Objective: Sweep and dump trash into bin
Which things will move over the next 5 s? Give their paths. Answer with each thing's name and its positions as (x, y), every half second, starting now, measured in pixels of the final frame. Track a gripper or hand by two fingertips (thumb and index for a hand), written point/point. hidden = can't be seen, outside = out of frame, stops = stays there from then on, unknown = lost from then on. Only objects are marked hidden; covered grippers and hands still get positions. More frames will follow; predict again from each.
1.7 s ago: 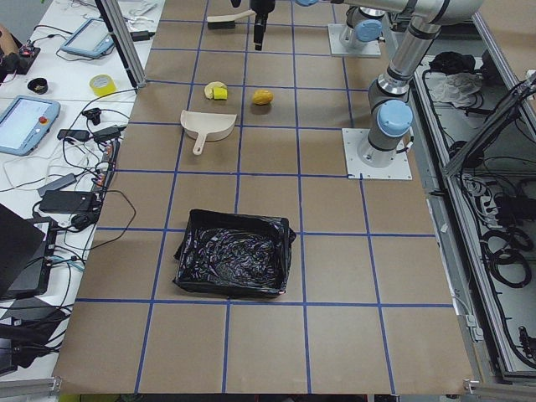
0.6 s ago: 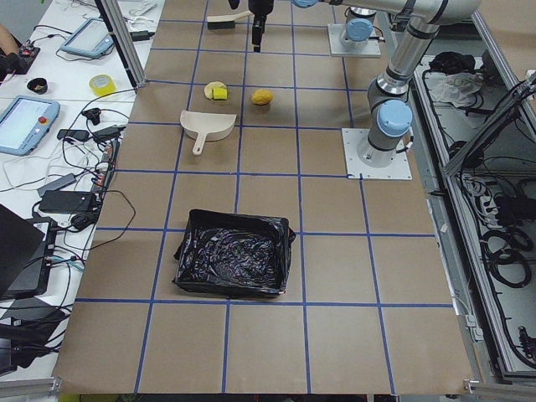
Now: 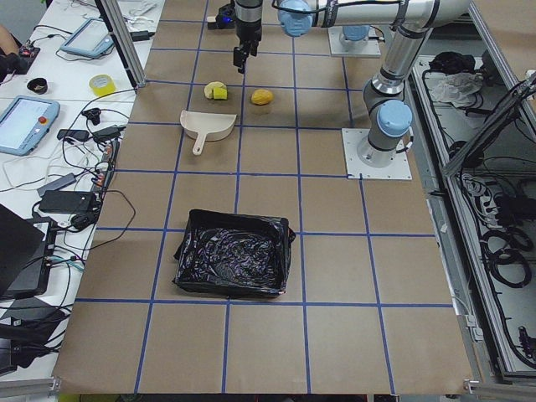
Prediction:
hand brush with black bristles: (227, 20) (227, 20) (227, 20) (227, 20) (227, 19) (228, 17) (227, 26) (224, 40) (223, 51) (225, 60) (226, 69)
robot's left gripper: (242, 73)/(253, 57) (231, 92)/(248, 79) (215, 107)/(238, 100) (209, 108)/(232, 104) (199, 109)/(224, 110) (192, 114)/(216, 119) (187, 124)/(211, 128) (193, 135)/(216, 135) (190, 140)/(214, 140) (188, 148)/(210, 148) (195, 150)/(205, 150)
robot's right gripper: (248, 4)/outside (243, 13)/(239, 3) (247, 22)/(244, 12) (250, 22)/(248, 15) (251, 21)/(250, 17) (251, 17)/(251, 14) (250, 25)/(249, 22) (249, 42)/(249, 39) (248, 58)/(248, 55) (250, 68)/(250, 65) (252, 75)/(252, 71)

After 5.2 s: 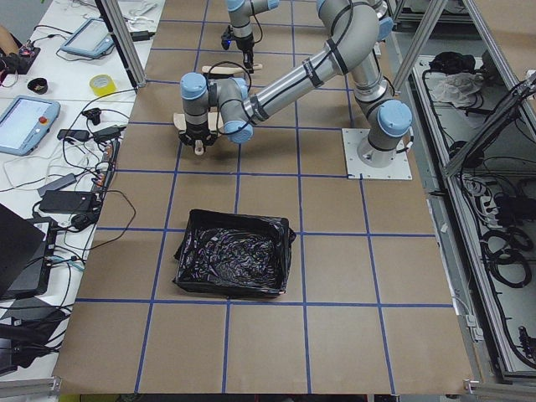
hand brush with black bristles: (226, 72) (225, 78) (224, 85) (223, 90) (222, 95) (222, 92) (222, 88) (223, 80) (224, 72) (225, 65) (233, 71)
robot's right gripper: (252, 78)/(252, 74) (252, 84)/(253, 81) (248, 96)/(249, 92) (245, 110)/(247, 107) (243, 110)/(245, 107) (242, 105)/(244, 102) (241, 101)/(244, 99) (246, 92)/(249, 88) (249, 79)/(251, 75) (254, 72)/(255, 68) (260, 78)/(261, 74)

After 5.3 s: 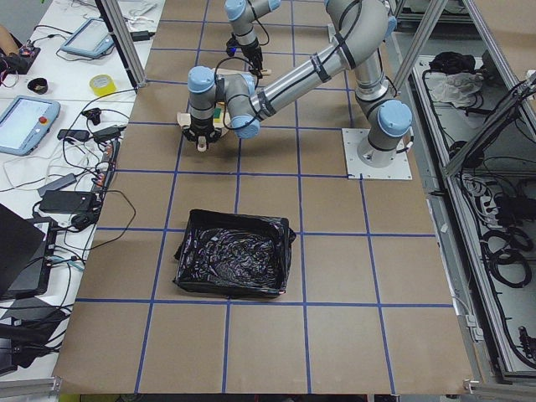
beige dustpan: (204, 125) (204, 125) (204, 125) (204, 125) (204, 125) (208, 125) (213, 125) (225, 126) (238, 126) (245, 125) (252, 123)
hand brush with black bristles: (238, 75) (233, 81) (228, 87) (224, 94) (220, 100) (224, 90) (229, 81) (240, 70) (253, 67) (260, 73) (268, 79)
yellow and green sponge: (215, 113) (215, 113) (215, 114) (215, 115) (215, 118) (218, 120) (220, 123) (232, 124) (241, 124) hidden hidden
pale curved bread piece: (219, 106) (219, 108) (220, 110) (220, 111) hidden hidden (228, 118) (238, 118) (251, 118) (258, 117) (265, 116)
robot's left gripper: (199, 147)/(207, 147) (199, 146)/(207, 147) (199, 147)/(207, 147) (199, 147)/(208, 147) (199, 146)/(208, 147) (198, 146)/(207, 146) (200, 145)/(209, 146) (221, 149)/(229, 150) (240, 146)/(248, 146) (245, 145)/(253, 145) (249, 144)/(257, 144)
robot's right gripper: (261, 82)/(262, 78) (257, 91)/(259, 87) (250, 99)/(252, 96) (243, 109)/(246, 106) (239, 109)/(243, 107) (236, 106)/(241, 105) (246, 94)/(249, 91) (268, 73)/(269, 69) (287, 65)/(288, 61) (293, 68)/(294, 64) (294, 80)/(295, 77)

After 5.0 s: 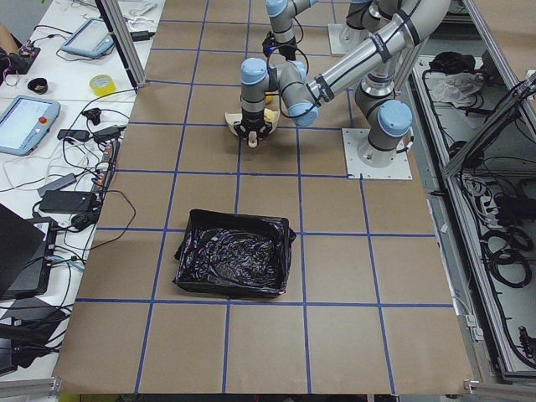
beige dustpan: (252, 123) (253, 123) (254, 122) (253, 122) (252, 122) (250, 122) (241, 139) (234, 161) (229, 194) (230, 221) (241, 240)
hand brush with black bristles: (268, 80) (261, 91) (254, 101) (252, 103) (250, 98) (248, 83) (237, 54) (228, 31) (223, 21) (221, 15) (223, 16)
yellow and green sponge: hidden hidden hidden hidden hidden hidden hidden (231, 163) (226, 198) (223, 221) hidden
pale curved bread piece: (265, 116) (266, 116) (267, 117) (267, 117) (266, 117) (264, 116) hidden hidden hidden (239, 205) (257, 223)
orange-yellow potato-shaped item: (262, 97) hidden hidden hidden (238, 115) (235, 116) (225, 130) (214, 152) (205, 188) (204, 218) (217, 235)
robot's left gripper: (249, 144)/(257, 144) (249, 142)/(258, 143) (251, 142)/(259, 142) (251, 141)/(259, 141) (249, 142)/(258, 142) (245, 143)/(254, 143) (242, 160)/(251, 159) (242, 190)/(253, 187) (248, 234)/(258, 229) (260, 279)/(270, 272) (274, 301)/(286, 294)
robot's right gripper: (294, 81)/(295, 77) (290, 91)/(291, 87) (280, 110)/(282, 107) (277, 115)/(279, 111) (279, 110)/(280, 106) (274, 84)/(276, 80) (262, 51)/(263, 47) (254, 31)/(254, 27) (245, 20)/(245, 17) stops

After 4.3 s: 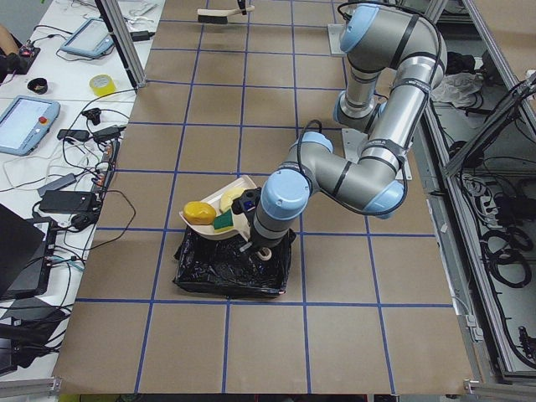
beige dustpan: (226, 214) (237, 233) (249, 252) (254, 257) (254, 247) (247, 246) (239, 247) (230, 245) (223, 238) (216, 231) (211, 225)
yellow and green sponge: (223, 221) hidden hidden hidden (234, 239) hidden hidden hidden hidden hidden hidden
pale curved bread piece: (232, 199) (251, 217) (269, 235) (279, 244) hidden hidden hidden (265, 246) stops
orange-yellow potato-shaped item: (199, 212) (212, 229) (225, 246) (229, 247) (224, 231) (223, 229) (223, 230) (224, 231) hidden hidden hidden
robot's left gripper: (256, 265)/(266, 258) (271, 296)/(281, 289) (269, 298)/(281, 293) (248, 278)/(261, 276) (233, 260)/(246, 259) (222, 263)/(236, 264) (212, 247)/(226, 248) (201, 239)/(215, 241) (189, 221)/(202, 225) (190, 214)/(203, 219) (186, 192)/(199, 197)
robot's right gripper: (244, 18)/(244, 15) (244, 19)/(245, 16) (247, 19)/(247, 16) (249, 22)/(249, 19) (249, 24)/(249, 18) (246, 17)/(246, 8) (241, 6)/outside stops

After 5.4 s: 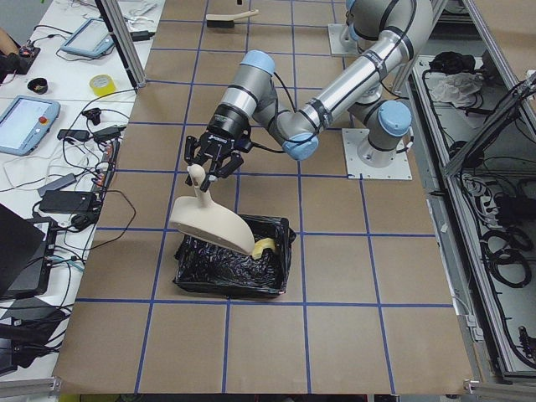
beige dustpan: (210, 220) (221, 226) (232, 232) (239, 234) (230, 224) (221, 214) (218, 181) (223, 118) (224, 102) (220, 109) (214, 119)
person's hand: outside outside outside outside outside outside outside (12, 3)/(22, 14) (21, 2)/(31, 14) (35, 3)/(44, 13) (51, 4)/(59, 13)
robot's left gripper: (190, 187)/(202, 192) (201, 201)/(214, 206) (202, 200)/(215, 204) (222, 215)/(235, 218) (214, 208)/(228, 211) (193, 199)/(206, 204) (199, 165)/(210, 170) (214, 129)/(225, 130) (217, 127)/(226, 127) (212, 135)/(221, 135) (206, 139)/(214, 140)
robot's right gripper: (240, 8)/outside (239, 9)/outside (240, 12)/(242, 1) (241, 14)/(242, 3) (241, 14)/(242, 4) (241, 14)/(242, 4) (240, 13)/(242, 3) (241, 11)/(242, 1) outside outside outside

